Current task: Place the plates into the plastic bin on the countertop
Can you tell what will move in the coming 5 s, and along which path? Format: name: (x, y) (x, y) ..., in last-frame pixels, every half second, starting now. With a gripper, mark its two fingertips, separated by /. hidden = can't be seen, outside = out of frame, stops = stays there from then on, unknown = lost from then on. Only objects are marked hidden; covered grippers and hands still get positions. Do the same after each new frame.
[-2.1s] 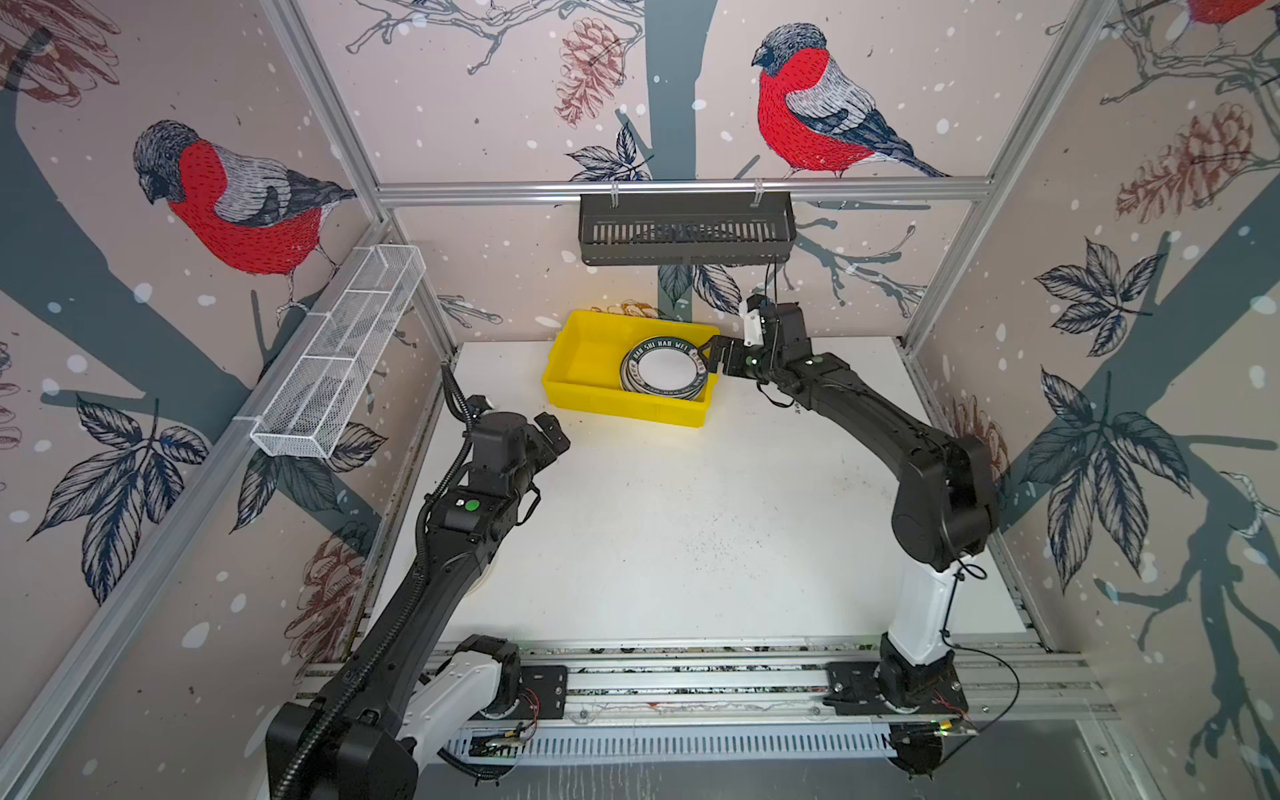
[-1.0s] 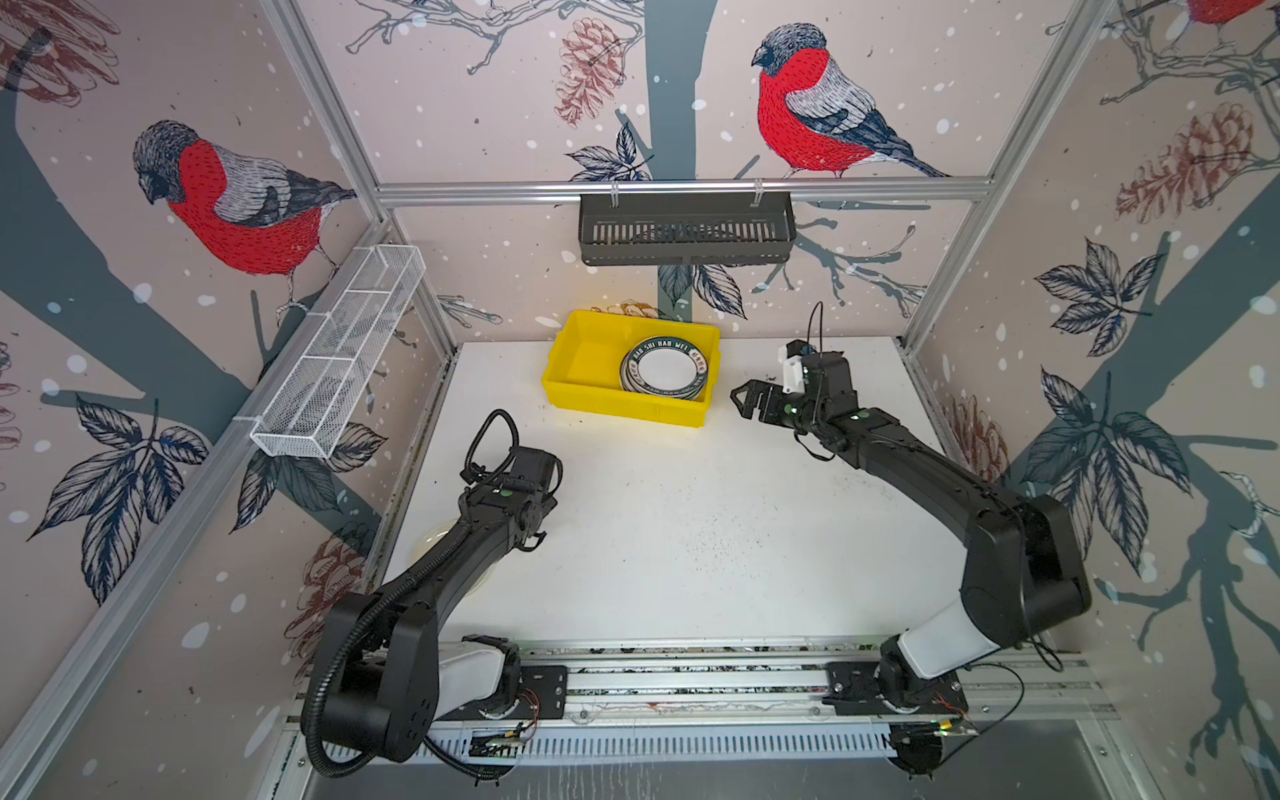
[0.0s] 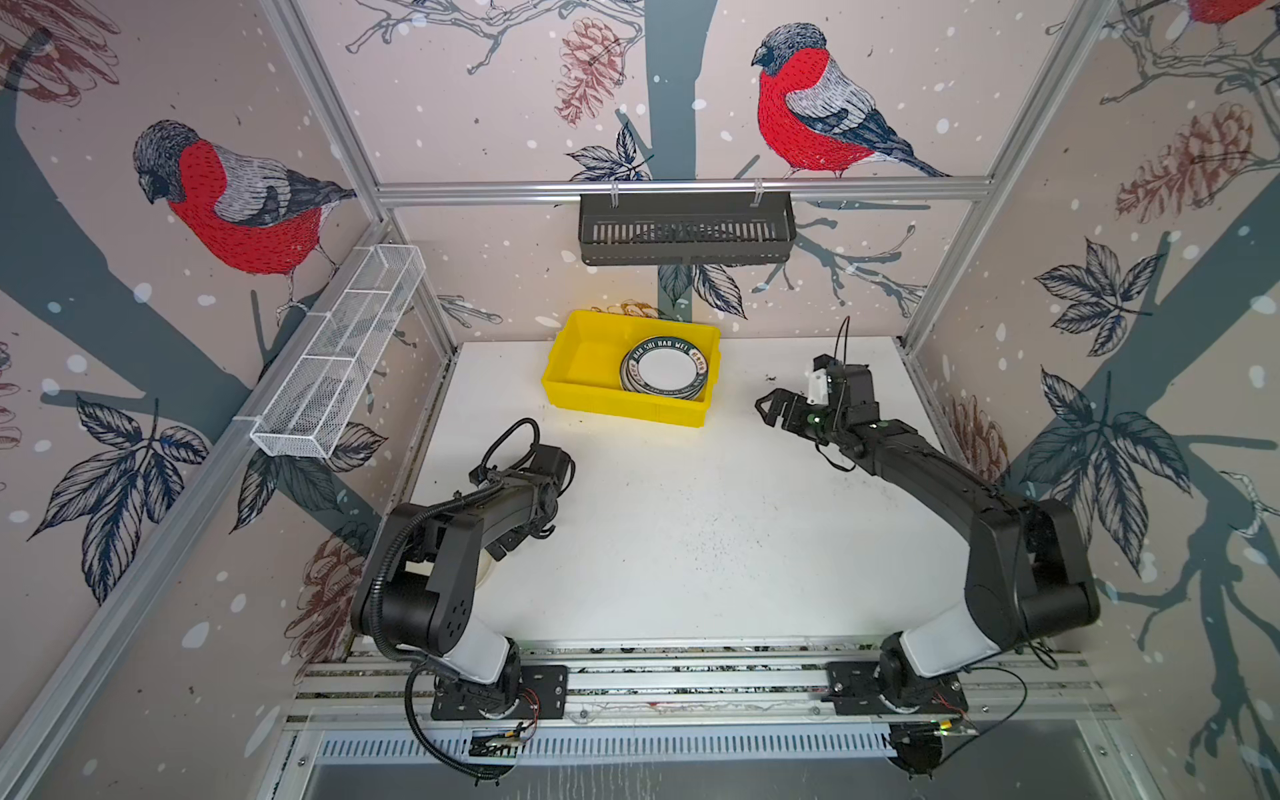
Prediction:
small cream plate: (462, 554) (473, 549) (499, 541) (504, 538) (504, 538) (501, 540) (504, 536) (534, 510) (558, 496) stops
robot's left gripper: (486, 544)/(523, 511) (498, 533)/(537, 503) (540, 504)/(581, 479) (540, 489)/(580, 461) (524, 513)/(562, 484) (510, 544)/(547, 514) (526, 525)/(565, 496) (570, 505)/(606, 480) (587, 493)/(624, 469) (528, 511)/(559, 483) (524, 532)/(543, 512)

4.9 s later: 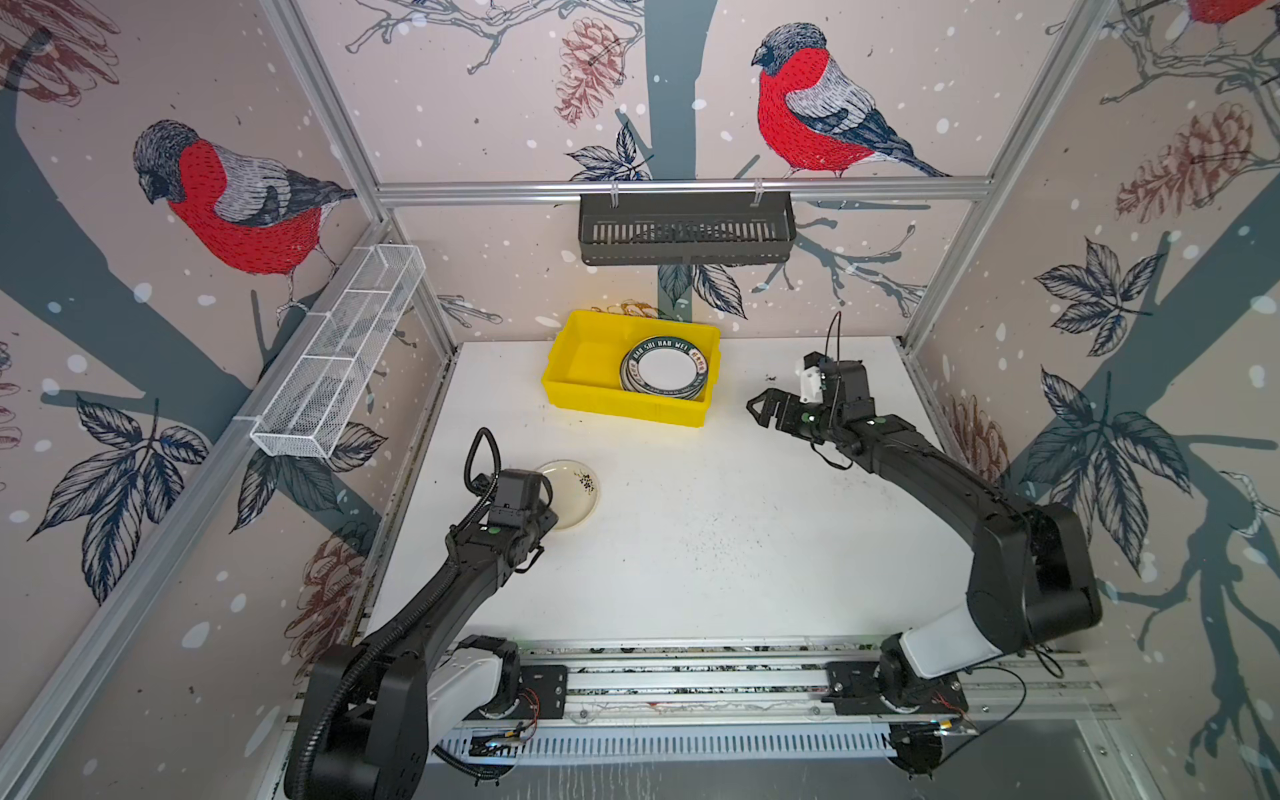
small cream plate: (562, 494) (562, 494) (562, 494) (571, 487) (586, 477) (606, 436) (626, 381) (652, 356) (659, 358) (670, 362) (670, 362)
robot's left gripper: (524, 528)/(542, 510) (533, 534)/(549, 514) (538, 528)/(546, 519) (544, 512)/(546, 510) (555, 501)/(557, 499) (571, 456)/(572, 454) (590, 384)/(592, 383) (622, 359)/(624, 358) (630, 356)/(633, 356) (606, 367)/(642, 361) (547, 397)/(594, 388)
robot's right gripper: (750, 404)/(784, 416) (753, 399)/(788, 412) (753, 399)/(788, 411) (747, 400)/(781, 411) (738, 405)/(770, 417) (752, 408)/(781, 422) (770, 403)/(800, 418) (786, 406)/(818, 422) (793, 405)/(825, 423) (805, 401)/(838, 419) (825, 417)/(860, 437)

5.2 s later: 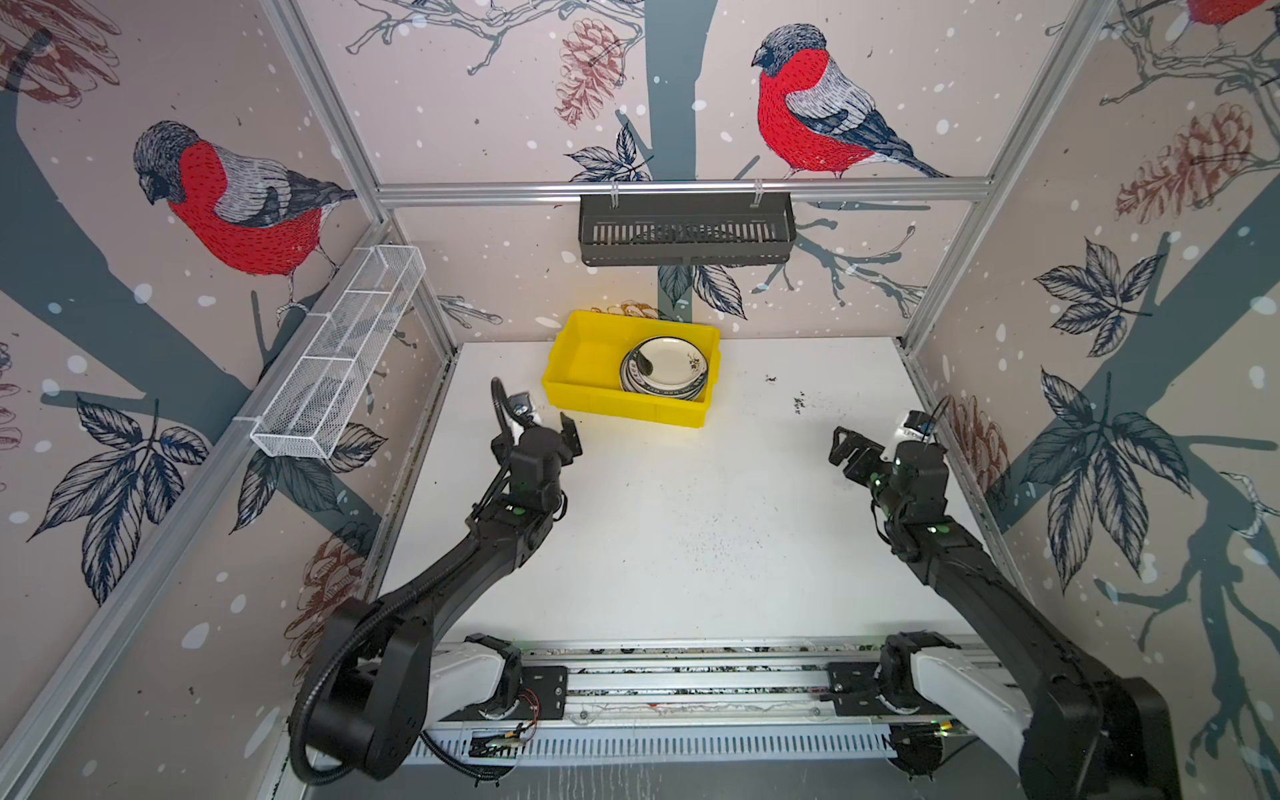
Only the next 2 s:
robot's left gripper: (510, 428)/(560, 416) (468, 473)/(517, 457) (471, 457)/(519, 441) (480, 462)/(529, 450) (481, 458)/(530, 447)
robot's right gripper: (839, 428)/(879, 447) (888, 456)/(936, 484) (884, 438)/(931, 462) (862, 446)/(912, 461) (861, 438)/(911, 453)

